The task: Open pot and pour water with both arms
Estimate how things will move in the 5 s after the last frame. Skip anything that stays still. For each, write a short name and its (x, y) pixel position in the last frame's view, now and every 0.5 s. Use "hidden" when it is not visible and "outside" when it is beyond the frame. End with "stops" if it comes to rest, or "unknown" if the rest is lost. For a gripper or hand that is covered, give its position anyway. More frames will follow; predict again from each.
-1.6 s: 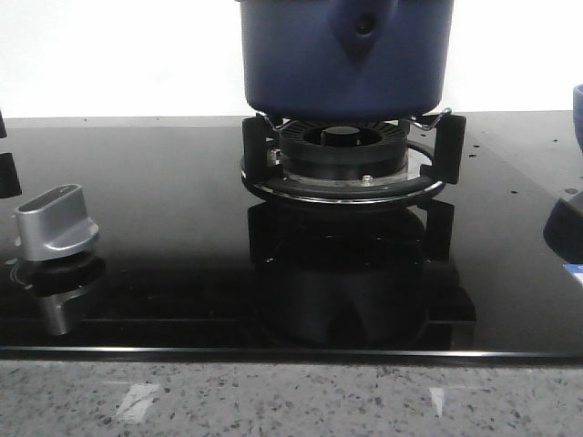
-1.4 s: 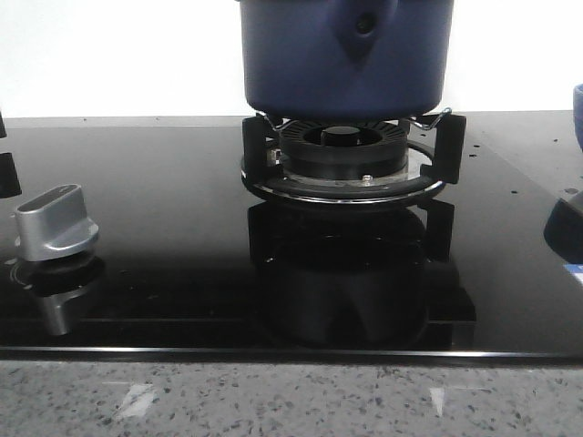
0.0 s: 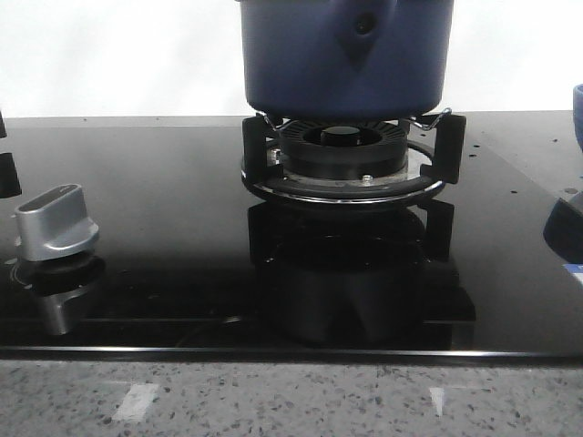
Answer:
blue bowl: (578, 118) (578, 117) (567, 67) hidden hidden hidden hidden hidden hidden hidden hidden

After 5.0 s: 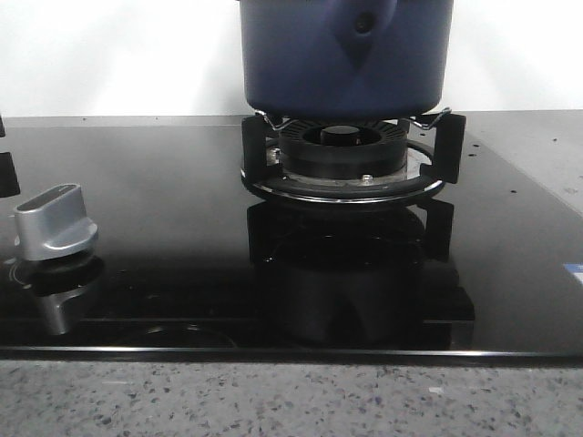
blue bowl: hidden hidden hidden hidden (567, 24) (574, 77) (574, 110) (573, 119) stops

